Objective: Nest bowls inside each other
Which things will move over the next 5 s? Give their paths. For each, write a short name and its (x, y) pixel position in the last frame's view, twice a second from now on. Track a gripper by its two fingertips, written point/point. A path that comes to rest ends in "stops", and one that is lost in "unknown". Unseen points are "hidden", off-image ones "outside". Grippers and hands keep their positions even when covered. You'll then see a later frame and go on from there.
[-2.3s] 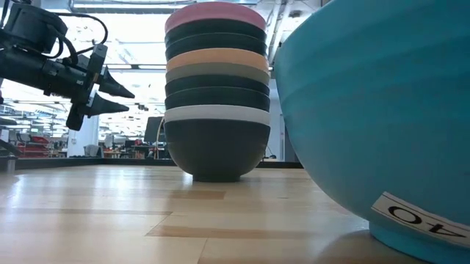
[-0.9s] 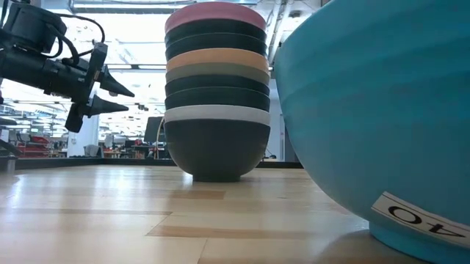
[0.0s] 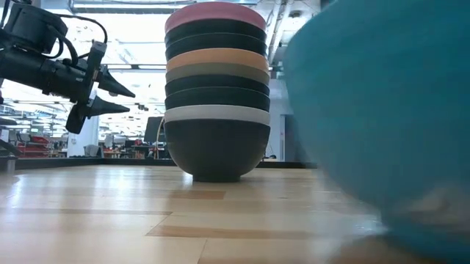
teal ribbed bowl: (430, 117) hidden hidden (218, 18) (219, 21) (207, 13) (206, 10) (218, 17) (218, 17) (219, 17) (227, 24)
stack of multicolored bowls: (217, 92) (217, 92) (217, 92) (218, 92) (221, 94) (222, 95) (226, 98) (226, 98) (226, 98) (226, 98) (231, 100)
robot's right gripper: (466, 110)/(466, 113) outside (266, 10)/(267, 11) (250, 36)/(251, 37) (254, 34)/(258, 38) outside (241, 0)/(245, 5) outside outside outside outside/(233, 16)

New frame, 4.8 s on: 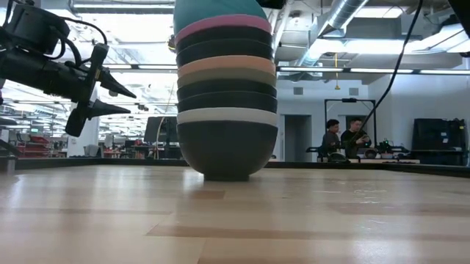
teal ribbed bowl: (220, 18) (239, 31) (258, 35) (251, 33) (241, 32) (231, 31) (240, 30) (245, 16) (248, 11) (250, 12) (251, 14)
stack of multicolored bowls: (226, 98) (239, 101) (252, 100) (248, 100) (242, 101) (236, 103) (239, 103) (242, 103) stops
robot's right gripper: outside/(227, 13) (237, 11)/(241, 17) (239, 14)/(241, 16) (231, 8)/(232, 9) (214, 1)/(215, 3) (214, 3)/(215, 4) (226, 7)/(226, 8) outside outside (265, 4)/(264, 5) outside/(265, 0)

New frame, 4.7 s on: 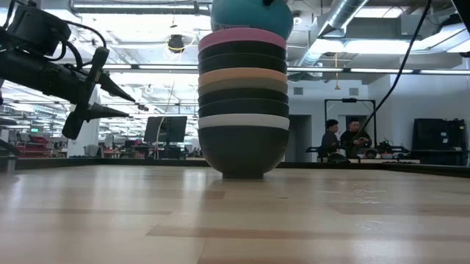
teal ribbed bowl: (251, 13) (250, 14) (247, 19) (247, 26) (254, 28) (253, 35) stops
stack of multicolored bowls: (243, 103) (243, 103) (243, 103) (245, 103) (249, 104) (253, 105) stops
robot's right gripper: outside outside/(265, 1) outside/(264, 2) outside/(264, 3) (267, 7)/(267, 8) (271, 6)/(268, 11) outside/(270, 5) outside outside outside (270, 0)/(270, 2)

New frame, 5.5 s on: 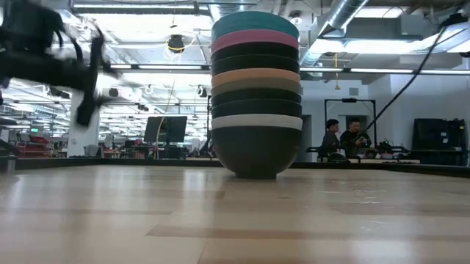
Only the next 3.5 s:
robot's left gripper: (134, 103)/(138, 90) outside outside outside (113, 16)/(111, 2) (128, 26)/(126, 14) (136, 52)/(135, 42) (137, 68)/(137, 59)
robot's right gripper: outside outside outside outside outside (378, 16)/(377, 18) (378, 22)/(376, 24) (375, 33)/(373, 34)

